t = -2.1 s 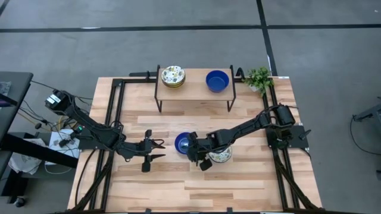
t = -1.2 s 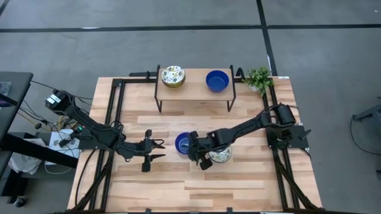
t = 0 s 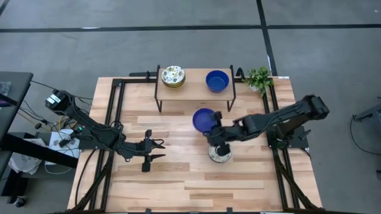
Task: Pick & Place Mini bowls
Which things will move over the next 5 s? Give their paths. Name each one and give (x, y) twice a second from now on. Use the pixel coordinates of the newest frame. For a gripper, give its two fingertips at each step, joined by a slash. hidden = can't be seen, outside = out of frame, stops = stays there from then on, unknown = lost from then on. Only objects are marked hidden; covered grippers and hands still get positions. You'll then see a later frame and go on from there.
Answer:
blue mini bowl: (205, 120) (214, 90) (219, 76) (219, 76) (218, 78) stops
robot's left gripper: (166, 149)/(166, 155) (166, 149)/(166, 155) (166, 149)/(166, 155) (166, 149)/(166, 155) (166, 149)/(166, 155) (166, 149)/(166, 155) (166, 149)/(166, 155) (166, 150)/(166, 156) (172, 150)/(171, 156) (183, 151)/(182, 157) (186, 154)/(185, 159)
robot's right gripper: (207, 133)/(207, 133) (215, 104)/(215, 104) (216, 85)/(216, 85) (214, 87)/(214, 87) (214, 89)/(215, 86) (214, 88)/(215, 86) (218, 100)/(218, 97) (224, 127)/(224, 125) (223, 143)/(223, 140) (228, 158)/(228, 155) (228, 160)/(228, 157)

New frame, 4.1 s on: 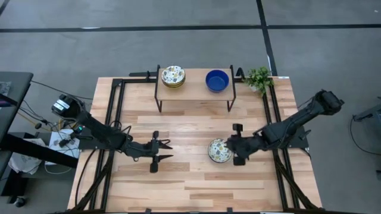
robot's left gripper: (173, 149)/(173, 155) (185, 152)/(184, 158) stops
robot's right gripper: (224, 146)/(224, 143) (229, 159)/(228, 157) (228, 160)/(228, 157) (226, 156)/(226, 154) (225, 153)/(225, 153) (222, 154)/(222, 154) (223, 157)/(223, 155) (224, 157)/(223, 150) stops

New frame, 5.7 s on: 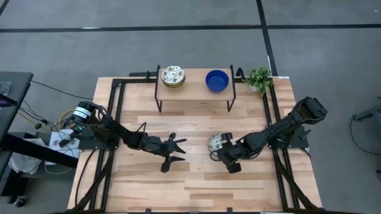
speckled white mini bowl: (219, 144) (220, 143) (220, 143) (220, 143) (220, 142) (220, 140) (220, 137) (218, 133) (213, 132) (207, 140) (204, 144)
blue mini bowl: (218, 146) (218, 144) (218, 144) (218, 144) (219, 142) (219, 141) (220, 139) stops
robot's left gripper: (186, 154)/(185, 160) (186, 154)/(185, 160) (186, 154)/(185, 160) (186, 154)/(185, 160) (186, 154)/(185, 160) (186, 154)/(185, 160) (186, 154)/(185, 160) (186, 154)/(185, 160) (186, 154)/(185, 160) (174, 173)/(171, 179) (177, 163)/(174, 169)
robot's right gripper: (222, 157)/(221, 152) (223, 154)/(222, 153) (223, 154)/(223, 153) (223, 156)/(223, 153) (222, 155)/(221, 152) (222, 152)/(221, 150) (223, 147)/(223, 146) (221, 142)/(221, 142) (215, 143)/(215, 143) (212, 150)/(212, 150) (210, 155)/(210, 155)

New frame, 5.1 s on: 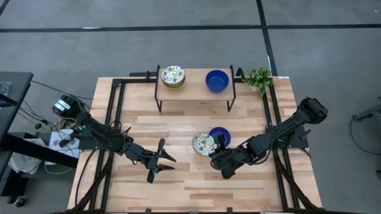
speckled white mini bowl: (204, 144) (201, 150) (198, 151) (196, 153) (195, 154) (193, 155) (190, 152) (188, 144) (187, 135) (186, 119) (176, 86)
robot's left gripper: (177, 163)/(175, 169) (177, 159)/(175, 165) (179, 152)/(178, 157) (185, 154)/(183, 159) (188, 154)/(186, 159) (186, 161)/(185, 163) (185, 161)/(184, 161) (184, 156)/(184, 156) (185, 147)/(185, 147) (188, 135)/(188, 135) (181, 98)/(181, 98)
robot's right gripper: (209, 155)/(209, 155) (206, 160)/(206, 160) (203, 162)/(203, 162) (202, 162)/(202, 162) (201, 164)/(201, 164) (200, 164)/(200, 164) (201, 164)/(200, 161) (208, 158)/(207, 155) (216, 141)/(216, 138) (216, 133)/(217, 131) (214, 133)/(215, 130)

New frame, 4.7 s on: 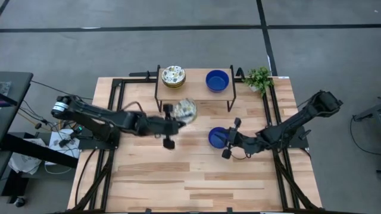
speckled white mini bowl: (185, 111) (174, 77) (173, 74) stops
robot's left gripper: (186, 124)/(186, 124) (178, 83)/(178, 83) (175, 78)/(175, 78) (174, 81)/(175, 81) (174, 82)/(175, 83) (173, 79)/(175, 84) (169, 81)/(171, 86) (171, 120)/(171, 125) (170, 134)/(170, 139) stops
robot's right gripper: (214, 133)/(215, 131) (214, 132)/(215, 130) (213, 133)/(215, 130) (213, 133)/(215, 130) (213, 133)/(215, 130) (213, 133)/(215, 130) (213, 135)/(214, 132) (214, 142)/(215, 139) (218, 144)/(219, 140) (218, 147)/(219, 140) (218, 147)/(219, 140)

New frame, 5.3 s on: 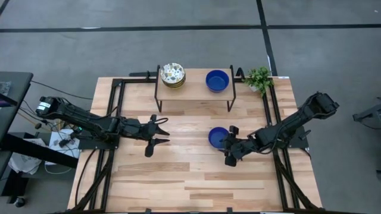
blue mini bowl: (219, 137) (219, 138) (220, 139) (217, 135) (214, 131) (215, 115) (218, 91) (220, 75) (219, 76) (219, 78) (218, 80)
robot's right gripper: (218, 149)/(219, 142) (217, 154)/(218, 147) (217, 152)/(217, 149) (215, 152)/(215, 152) (212, 147)/(212, 147) (216, 129)/(216, 129) (214, 96)/(214, 96) (213, 86)/(213, 86) stops

